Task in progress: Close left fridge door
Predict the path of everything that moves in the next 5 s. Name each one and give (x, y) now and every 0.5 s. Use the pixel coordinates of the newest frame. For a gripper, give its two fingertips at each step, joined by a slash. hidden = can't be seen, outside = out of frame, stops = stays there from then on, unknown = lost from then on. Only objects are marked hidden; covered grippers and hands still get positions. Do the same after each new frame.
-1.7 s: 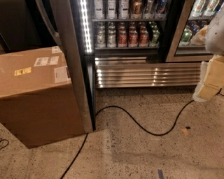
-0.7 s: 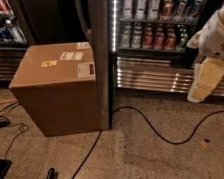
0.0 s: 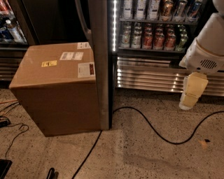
steel-framed glass fridge door: (101, 58) (101, 58) (112, 58) (129, 58) (135, 58) (135, 58) (135, 58) (135, 56) (135, 56) (135, 56) (166, 64)
robot gripper: (185, 108)/(181, 64) (178, 109)/(173, 65) (169, 112)/(164, 66) (160, 116)/(154, 69) (162, 130)/(153, 79) (164, 142)/(153, 88) (158, 143)/(147, 89) (150, 145)/(139, 91) (149, 145)/(135, 90) (150, 144)/(132, 89) (151, 144)/(131, 88)

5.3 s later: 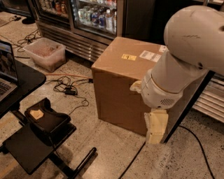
steel-framed glass fridge door: (197, 72) (193, 73) (192, 73) (192, 73) (192, 73) (192, 73) (193, 73) (193, 73) (193, 73) (197, 79) (196, 73)
robot gripper: (152, 143)/(131, 88) (152, 144)/(131, 88) (149, 130)/(131, 78) (146, 110)/(130, 62) (142, 90)/(130, 46) (140, 94)/(128, 52) (137, 97)/(126, 58) (135, 98)/(125, 60) (134, 94)/(124, 57) (152, 87)/(146, 52) (163, 84)/(161, 51)

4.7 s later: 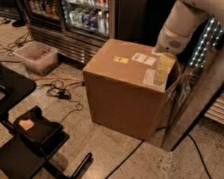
steel-framed glass fridge door: (198, 80) (195, 70) (195, 72) (173, 59) (150, 49) (134, 44) (136, 45) (146, 49) (156, 54) stops
robot gripper: (158, 84)/(153, 50) (166, 84)/(165, 52) (166, 83)/(166, 52) (168, 83)/(168, 52) (169, 84)/(169, 53) (169, 83)/(169, 52) (167, 79)/(170, 49) (168, 77)/(171, 48) (168, 74)/(172, 47) (168, 73)/(172, 47) (169, 66)/(170, 51)

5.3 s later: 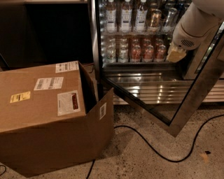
steel-framed glass fridge door: (155, 57) (152, 58) (129, 53) (129, 53) (126, 52) (123, 53) (118, 54) (113, 56) (107, 58) (103, 59) (104, 59)
robot gripper: (170, 60)/(169, 54) (170, 60)/(169, 56) (170, 60)/(169, 56) (172, 48)/(171, 44) (176, 36)/(175, 33) (176, 37)/(175, 34) (176, 37)/(175, 34) (177, 39)/(176, 35) (179, 40)/(177, 37) (179, 42)/(178, 38) (178, 45)/(177, 41)

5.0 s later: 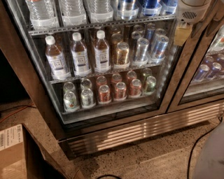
robot gripper: (178, 45)/(177, 41) (179, 44)/(177, 40) (181, 49)/(179, 45) (184, 57)/(182, 53) (190, 69)/(188, 65) (191, 96)/(190, 93) (197, 105)/(196, 102) (205, 106)/(204, 103) (214, 107)/(213, 104) (208, 106)/(207, 103) (203, 105)/(202, 102)

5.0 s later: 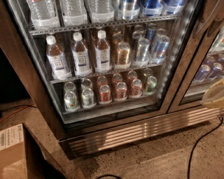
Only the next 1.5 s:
robot gripper: (203, 105)/(202, 102) (183, 105)/(182, 103) (172, 108)/(171, 105) (168, 108)/(167, 106)

